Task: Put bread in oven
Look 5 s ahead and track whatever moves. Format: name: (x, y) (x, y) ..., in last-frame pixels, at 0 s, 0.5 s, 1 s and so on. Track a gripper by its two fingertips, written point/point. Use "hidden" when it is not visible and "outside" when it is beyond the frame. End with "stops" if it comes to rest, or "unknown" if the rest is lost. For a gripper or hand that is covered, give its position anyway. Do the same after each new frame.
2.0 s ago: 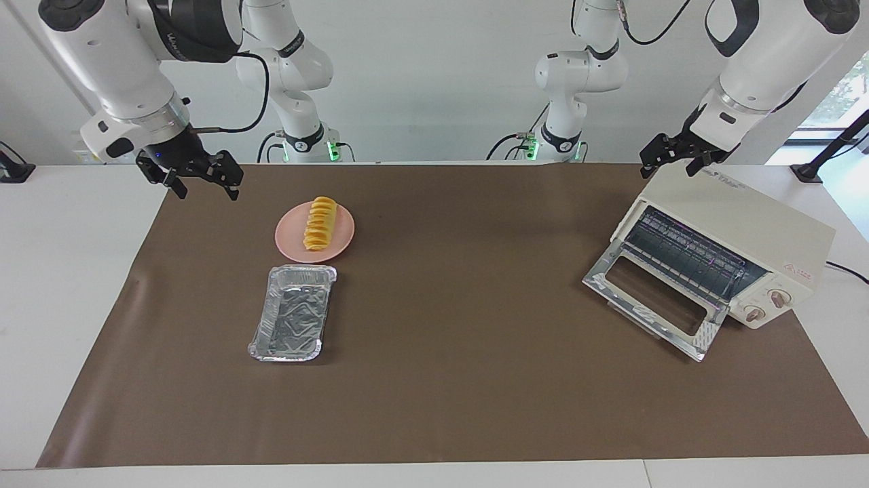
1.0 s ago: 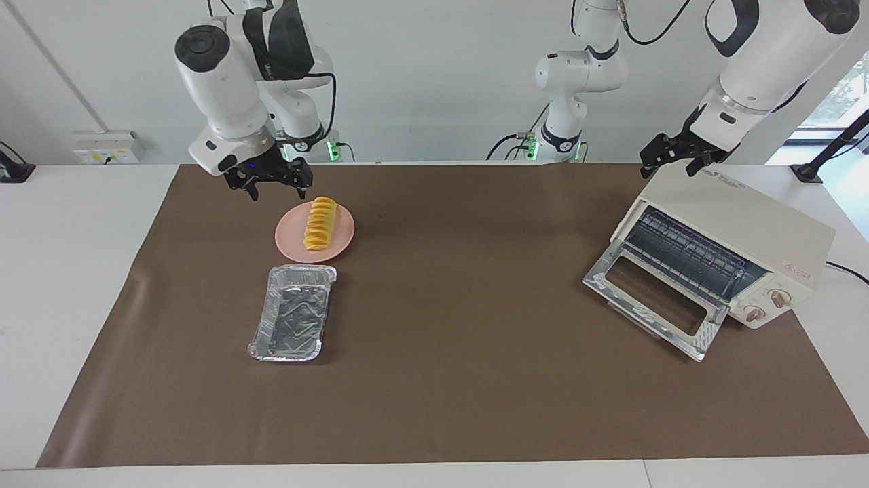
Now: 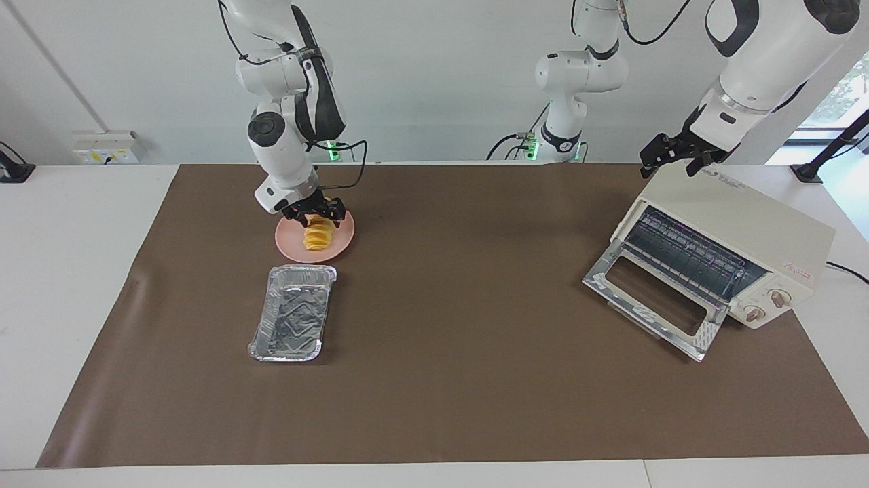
ridged yellow bread loaf: (320, 224) (324, 224) (319, 214) (296, 237) (290, 286) (299, 304) (308, 315) (308, 316) (308, 316) (310, 315) (317, 312)
robot's right gripper: (305, 225)/(337, 225) (319, 227)/(325, 227) (317, 211)/(320, 211) (286, 242)/(289, 242) (286, 293)/(289, 293) (296, 312)/(298, 312) (300, 317)/(306, 316) (240, 308)/(277, 306) (236, 305)/(273, 303) (254, 304)/(271, 303) (266, 302)/(267, 302)

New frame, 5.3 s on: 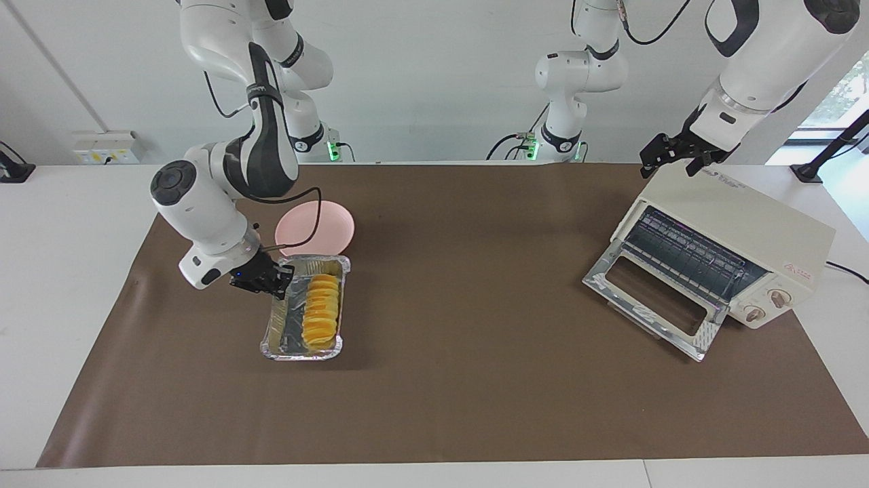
ridged yellow bread loaf: (320, 310) (405, 299) (458, 303) (460, 313) stops
aluminium foil tray: (307, 308) (395, 294) (450, 297) (452, 307) stops
robot's left gripper: (647, 174)/(690, 172) (647, 174)/(690, 172) (647, 174)/(690, 172) (647, 174)/(690, 172) (647, 174)/(690, 172) (629, 181)/(674, 181) (540, 249)/(584, 248) (443, 273)/(485, 271) (417, 295)/(455, 292) (403, 291)/(440, 286) (409, 296)/(432, 293)
robot's right gripper: (278, 296)/(279, 296) (376, 276)/(377, 276) (414, 295)/(415, 295) (423, 297)/(427, 297) (374, 277)/(410, 275) (277, 219)/(323, 216) (214, 203)/(262, 202) (211, 203)/(259, 203) stops

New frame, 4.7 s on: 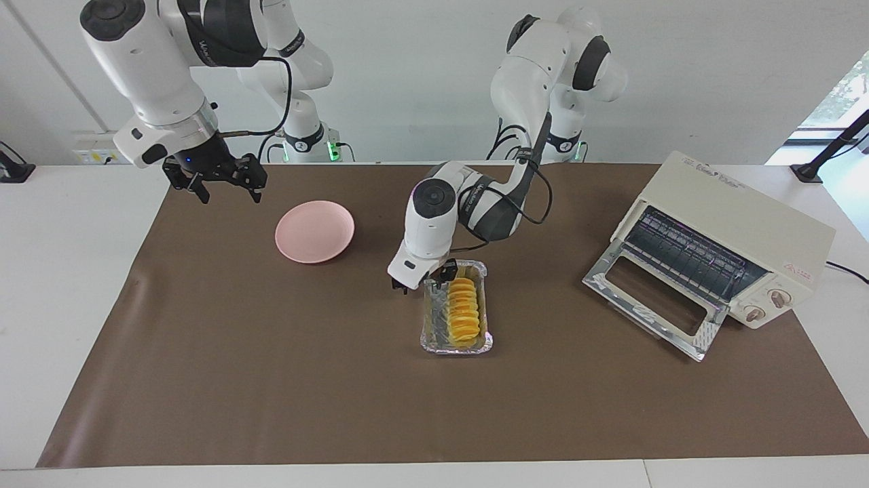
ridged yellow bread loaf: (463, 312) (463, 311) (465, 306) (495, 299) (565, 282) (608, 280) (672, 276) (682, 266) (684, 259) (685, 254) (686, 249)
aluminium foil tray: (455, 306) (455, 306) (459, 304) (490, 298) (562, 282) (608, 280) (673, 275) (684, 268) (686, 262) (686, 258) (687, 253)
robot's left gripper: (405, 291)/(436, 287) (415, 298)/(430, 295) (431, 298)/(431, 298) (463, 289)/(463, 289) (528, 279)/(528, 279) (585, 282)/(586, 282) (636, 287)/(636, 286) (657, 287)/(658, 286) (657, 278)/(657, 278) (660, 274)/(660, 273) (660, 270)/(660, 269)

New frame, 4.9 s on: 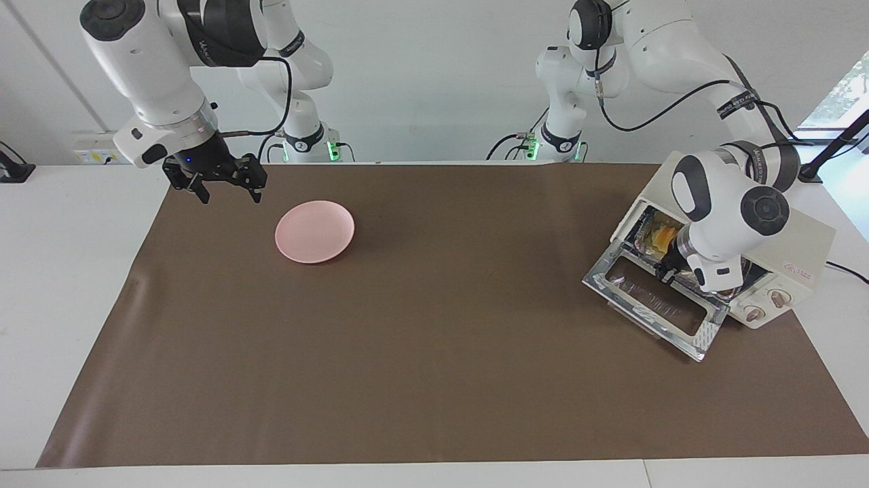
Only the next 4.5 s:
robot's left gripper: (660, 270)/(660, 269) (663, 268)/(663, 268) (663, 266)/(665, 264) (659, 278)/(678, 252) (671, 283)/(702, 258) (679, 224)/(722, 212) (671, 176)/(714, 173) (664, 178)/(708, 176) (656, 181)/(700, 181) (647, 186)/(691, 186)

